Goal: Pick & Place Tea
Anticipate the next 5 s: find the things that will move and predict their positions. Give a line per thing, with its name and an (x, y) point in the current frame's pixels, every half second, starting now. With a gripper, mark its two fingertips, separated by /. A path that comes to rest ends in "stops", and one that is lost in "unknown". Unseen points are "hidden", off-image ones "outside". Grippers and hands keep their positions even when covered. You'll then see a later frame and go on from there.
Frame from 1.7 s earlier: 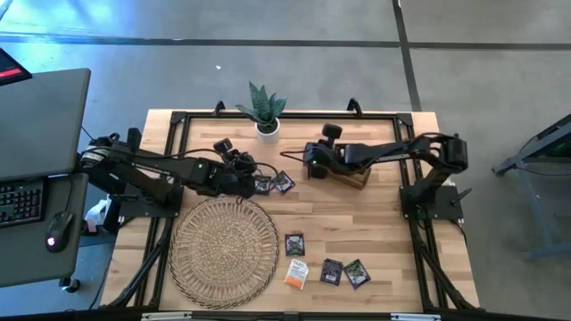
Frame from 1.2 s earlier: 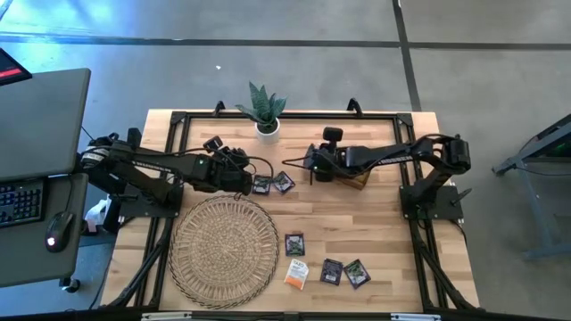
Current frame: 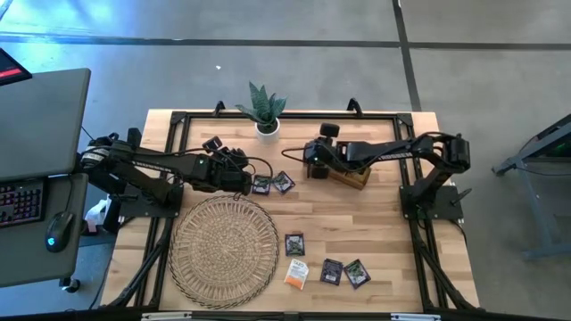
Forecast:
white and orange tea packet: (296, 274) (296, 274) (296, 274) (296, 274) (296, 274) (296, 274) (296, 274) (297, 274) (303, 274) (310, 267) hidden
robot's left gripper: (234, 151)/(239, 158) (235, 151)/(240, 158) (235, 151)/(240, 159) (238, 157)/(243, 165) (245, 167)/(249, 175) (245, 171)/(248, 179) (246, 171)/(249, 179) (245, 171)/(249, 179) (245, 168)/(249, 177) (247, 166)/(251, 174) (249, 165)/(254, 173)
robot's right gripper: (313, 147)/(315, 143) (311, 157)/(311, 156) (313, 156)/(313, 156) (301, 175)/(301, 175) (287, 245)/(287, 242) (293, 269)/(293, 259) (302, 265)/(305, 257) (302, 270)/(305, 262) (304, 269)/(304, 269) (310, 255)/(310, 255) (323, 179)/(323, 179)

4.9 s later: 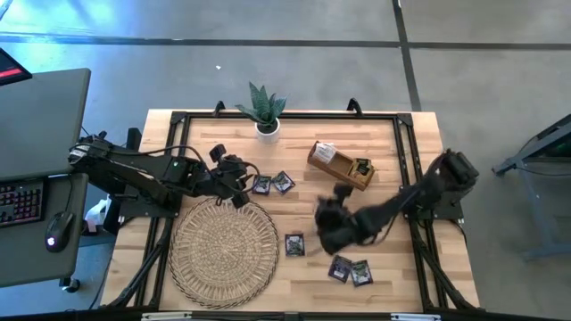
robot's left gripper: (249, 165)/(253, 173) (250, 164)/(255, 173) (249, 161)/(254, 169) (251, 166)/(255, 174) (252, 171)/(256, 180) (253, 176)/(256, 185) stops
robot's right gripper: (318, 196)/(318, 196) (324, 148)/(324, 148) (323, 147)/(323, 147) (314, 151)/(317, 147) (310, 168)/(314, 161) (305, 195)/(308, 188) (306, 199)/(308, 191) (304, 195)/(306, 187) (301, 189)/(303, 181) (301, 195)/(303, 187) (305, 205)/(307, 197)

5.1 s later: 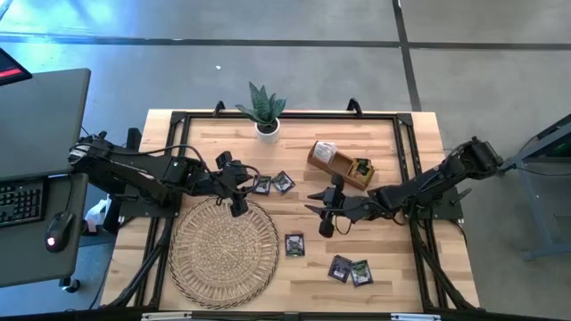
robot's left gripper: (253, 177)/(256, 186) (253, 177)/(256, 186) (253, 177)/(256, 186) (253, 177)/(256, 186) (253, 177)/(256, 186) (265, 174)/(268, 183) (259, 175)/(262, 184) (243, 162)/(247, 171) (240, 162)/(243, 170) (237, 162)/(241, 171) (237, 166)/(240, 174)
robot's right gripper: (305, 205)/(307, 198) (304, 202)/(307, 195) (304, 202)/(307, 195) (304, 206)/(306, 199) (289, 227)/(290, 219) (296, 246)/(296, 238) (287, 205)/(288, 197) (278, 177)/(279, 170) (282, 179)/(283, 173) (290, 182)/(291, 182) (291, 186)/(291, 186)

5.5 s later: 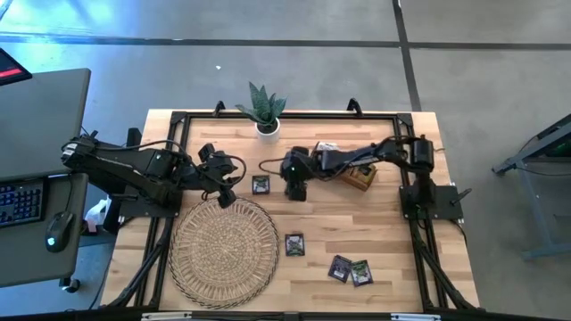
robot's right gripper: (286, 181)/(287, 173) (289, 186)/(290, 177) (290, 176)/(291, 176) (292, 179)/(292, 178) (296, 180)/(294, 170) (295, 186)/(293, 175) (295, 185)/(295, 185) (291, 192)/(291, 182) (292, 194)/(292, 190) (290, 186)/(290, 186) (326, 153)/(326, 153)

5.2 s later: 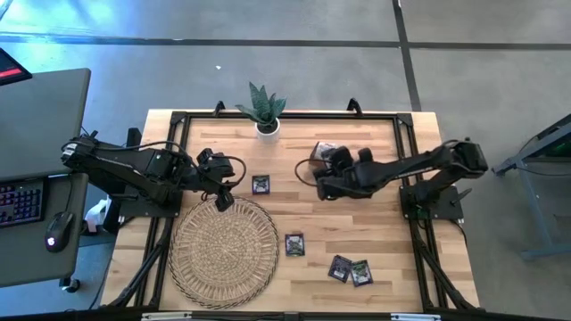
dark green tea packet: hidden (337, 177) hidden hidden (342, 160) stops
robot's left gripper: (235, 174)/(239, 182) (235, 176)/(238, 184) (235, 176)/(238, 183) (237, 175)/(241, 183) (237, 174)/(241, 182) (237, 174)/(241, 182) (237, 174)/(240, 182) (235, 179)/(238, 187) (242, 174)/(246, 180) (250, 173)/(255, 177) (256, 178)/(260, 182)
robot's right gripper: (335, 152)/(335, 152) (343, 146)/(344, 146) (359, 144)/(359, 144) (347, 150)/(347, 150) (345, 153)/(347, 153) (333, 151)/(337, 149) (299, 184)/(301, 178) (281, 211)/(282, 205) (269, 199)/(271, 196) (267, 196)/(267, 195) (271, 189)/(271, 189)

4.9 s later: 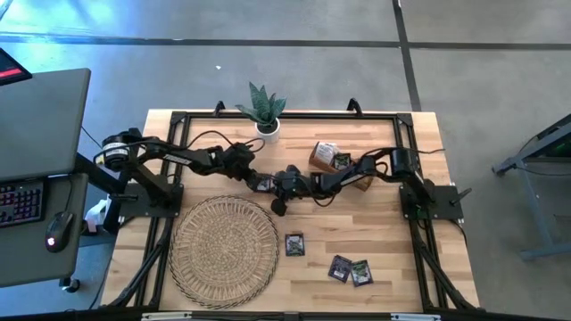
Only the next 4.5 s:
dark green tea packet: (264, 184) (263, 184) (264, 193) (283, 185) (283, 187) (282, 187) (291, 178) (321, 167) (338, 162) (338, 160)
robot's left gripper: (256, 178)/(260, 181) (258, 180)/(260, 182) (262, 185)/(262, 186) (280, 180)/(280, 180) (279, 182)/(279, 182) (278, 180)/(278, 180) stops
robot's right gripper: (269, 190)/(269, 190) (271, 191)/(271, 191) (272, 192)/(274, 186) (290, 181)/(293, 174) (284, 185)/(286, 179) (285, 181)/(285, 181) (291, 179)/(291, 179) (333, 152)/(334, 152) (342, 157)/(342, 157) (344, 152)/(345, 152)

